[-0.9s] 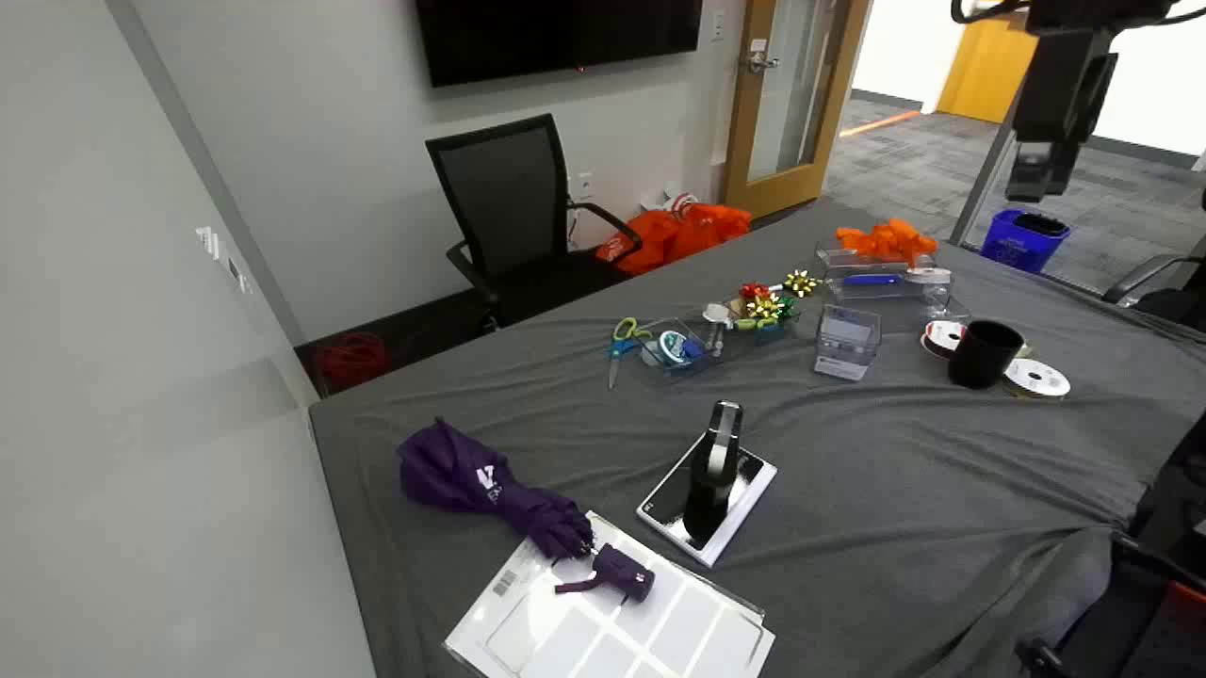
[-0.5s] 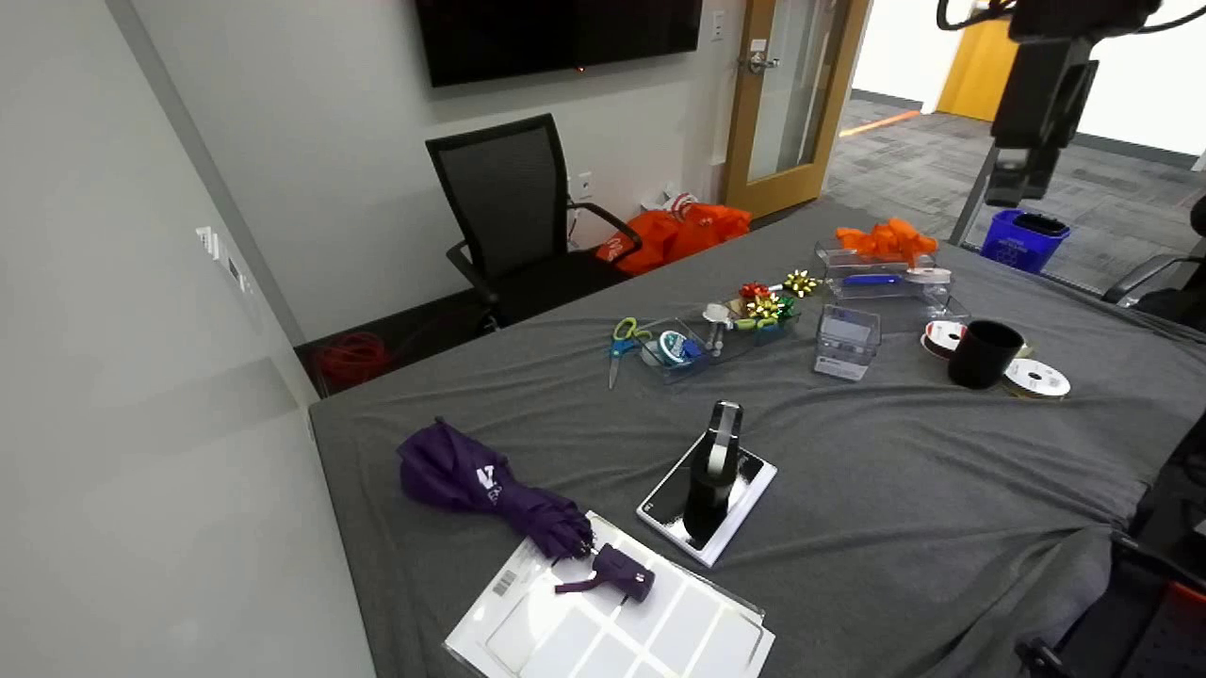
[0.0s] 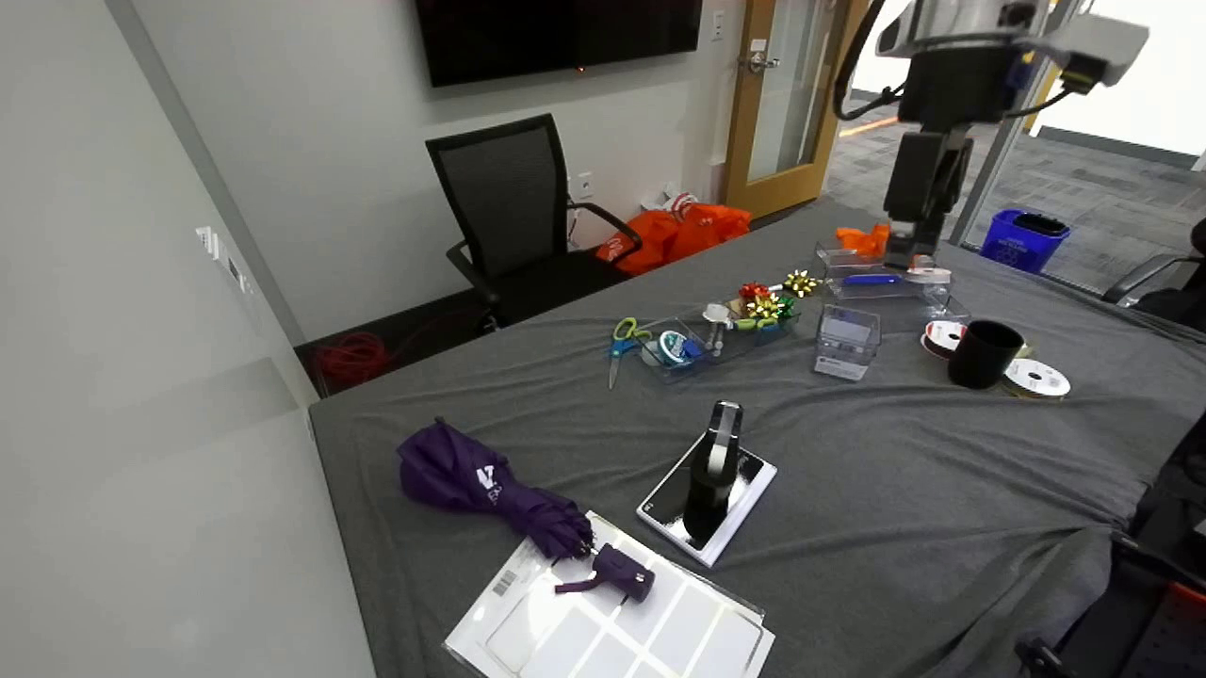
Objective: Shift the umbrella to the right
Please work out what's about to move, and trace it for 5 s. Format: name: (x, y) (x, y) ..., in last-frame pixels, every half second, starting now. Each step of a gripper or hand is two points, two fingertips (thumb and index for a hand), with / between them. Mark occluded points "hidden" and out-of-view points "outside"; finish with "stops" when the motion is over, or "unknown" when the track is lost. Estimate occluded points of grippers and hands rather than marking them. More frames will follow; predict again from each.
gripper: (918, 248)/(896, 262) (839, 320)/(826, 343) (833, 330)/(821, 356) (794, 372)/(789, 413) (737, 428)/(729, 477) (709, 463)/(692, 508) (681, 499)/(660, 547) (656, 532)/(630, 585) (644, 534)/(622, 571) (647, 547)/(627, 583) (640, 551)/(627, 573)

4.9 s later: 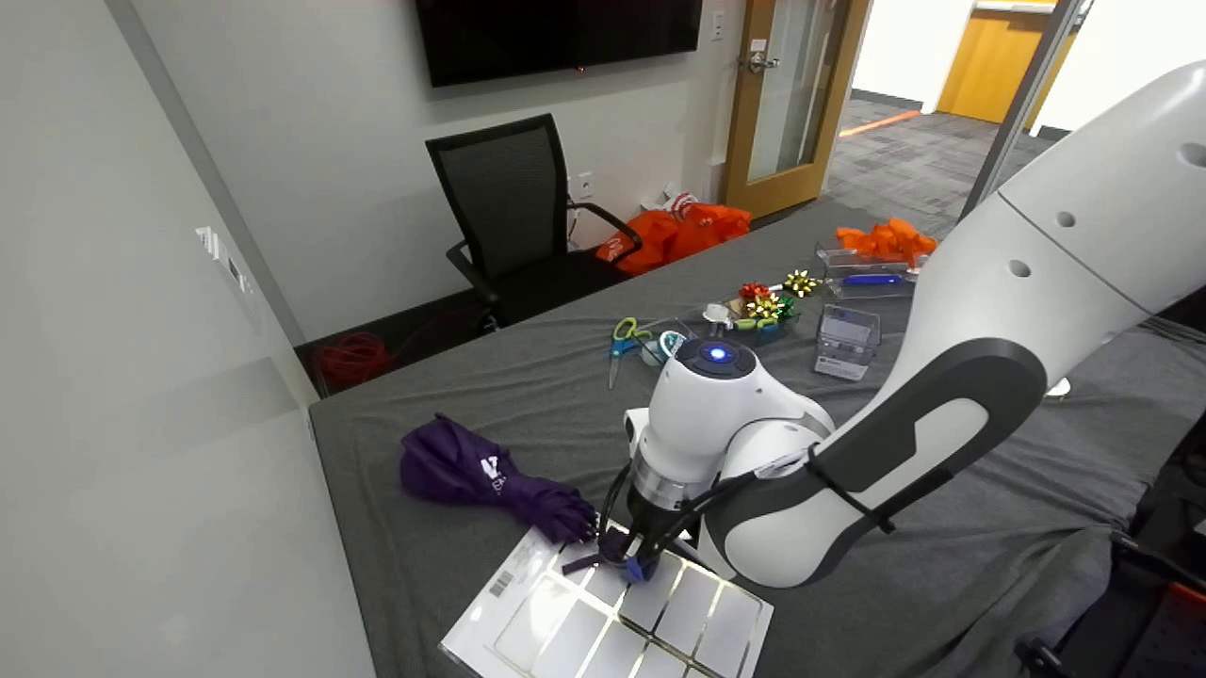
purple folded umbrella: (509, 490) (498, 504) (484, 525) (509, 451) (534, 378) (551, 342) (560, 339) (567, 343) (574, 346) (588, 350) (588, 351)
human hand: outside outside outside outside (1182, 190)/(1185, 213) (1173, 199)/(1176, 221) (1168, 217)/(1171, 239) (1172, 239)/(1177, 260) (1175, 261)/(1183, 282) stops
gripper: (640, 550)/(627, 573) (637, 560)/(625, 584) (641, 552)/(628, 579) (651, 429)/(640, 447) (663, 332)/(651, 345) (661, 315)/(650, 326) (655, 304)/(643, 314) (657, 318)/(647, 329) (675, 354)/(664, 366) (687, 375)/(674, 387) (686, 375)/(672, 386)

